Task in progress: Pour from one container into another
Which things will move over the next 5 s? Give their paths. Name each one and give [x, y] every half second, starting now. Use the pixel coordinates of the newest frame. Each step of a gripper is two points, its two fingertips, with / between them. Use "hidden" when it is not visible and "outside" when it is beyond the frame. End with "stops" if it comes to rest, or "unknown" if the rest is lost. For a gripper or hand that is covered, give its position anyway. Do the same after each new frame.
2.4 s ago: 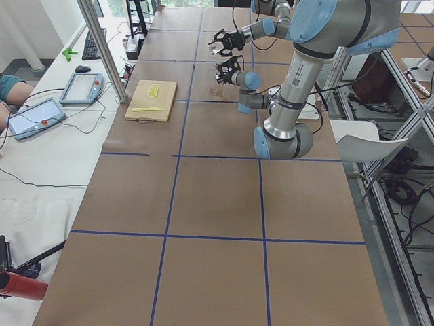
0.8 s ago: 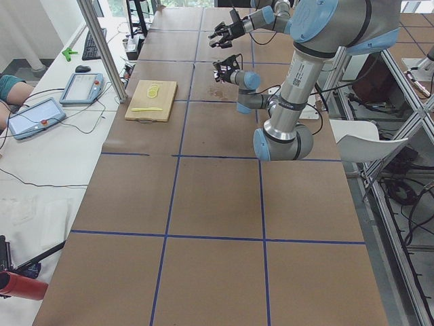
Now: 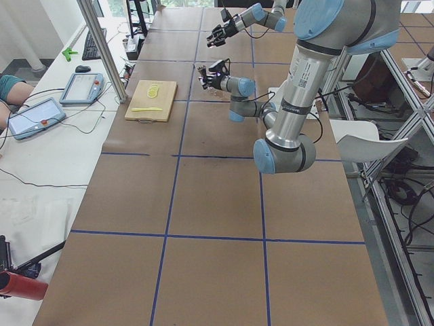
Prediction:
steel jigger measuring cup: [203, 75] [188, 86] [173, 97] [164, 104] [164, 108] [161, 114] [163, 124] [171, 137] [179, 144] [187, 148] [195, 153]
small clear glass cup: [210, 41] [207, 39] [205, 38] [207, 39] [214, 43] [217, 47] [218, 48] [218, 46] stops
robot's left gripper: [200, 80]/[202, 78] [182, 94]/[185, 92] [166, 106]/[168, 104] [160, 110]/[162, 108] [161, 115]/[163, 112] [156, 120]/[156, 117] [158, 131]/[158, 127] [166, 143]/[166, 140] [173, 154]/[173, 151] [183, 160]/[183, 156] [189, 158]/[189, 155]
robot's right gripper: [207, 47]/[207, 41] [205, 42]/[205, 37] [201, 41]/[202, 36] [204, 43]/[206, 39] [211, 47]/[213, 43] [214, 50]/[215, 46] [215, 51]/[216, 47] [215, 49]/[217, 46] stops

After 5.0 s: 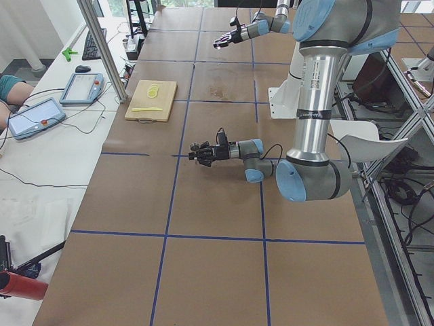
robot's left gripper: [189, 158]/[189, 155] [192, 156]/[192, 153] [192, 154]/[192, 151] [192, 154]/[192, 151] [192, 155]/[192, 151] [192, 157]/[192, 151] [194, 159]/[194, 148] [197, 162]/[197, 147] [199, 162]/[200, 148] [203, 163]/[204, 148] [206, 163]/[207, 149]

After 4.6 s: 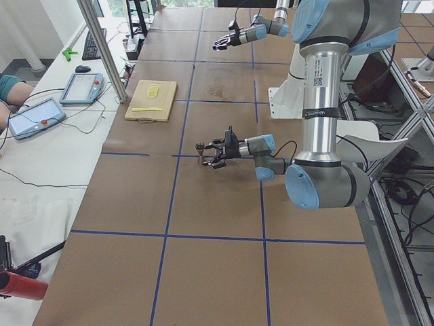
small clear glass cup: [216, 46] [217, 49] [218, 51] [220, 53] [221, 54] stops
robot's left gripper: [204, 163]/[205, 149] [207, 163]/[208, 148] [213, 161]/[214, 146] [217, 159]/[219, 144] [218, 159]/[220, 144] [218, 158]/[220, 143] [219, 156]/[221, 141] [219, 155]/[222, 139] [221, 153]/[224, 137] [229, 147]/[232, 131] [235, 132]/[239, 115]
robot's right gripper: [213, 49]/[214, 45] [214, 51]/[215, 48] [216, 55]/[217, 51] [217, 56]/[218, 52] [218, 57]/[219, 54] [219, 58]/[220, 55] [219, 59]/[221, 54] [221, 59]/[224, 52] [225, 58]/[227, 51] [230, 57]/[232, 50] [234, 50]/[235, 43]

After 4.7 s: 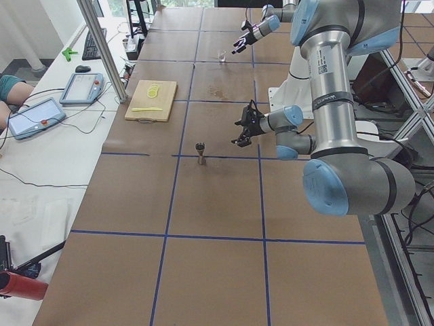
robot's left gripper: [233, 141]/[236, 124] [236, 121]/[240, 104] [219, 98]/[224, 82] [199, 95]/[207, 81] [169, 131]/[181, 117] [155, 173]/[169, 158] [151, 206]/[167, 188] [163, 229]/[177, 208] [163, 241]/[177, 219] [173, 251]/[186, 229] [177, 252]/[189, 230]
robot's right gripper: [232, 54]/[234, 47] [233, 46]/[234, 39] [228, 37]/[229, 29] [225, 23]/[224, 15] [224, 14]/[222, 8] [226, 10]/[224, 3] stops

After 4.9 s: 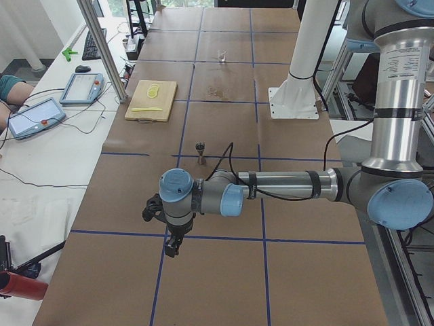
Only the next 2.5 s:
robot's left gripper: [176, 253]/[189, 230] [178, 251]/[189, 228] [177, 247]/[186, 223] [175, 244]/[183, 220] stops

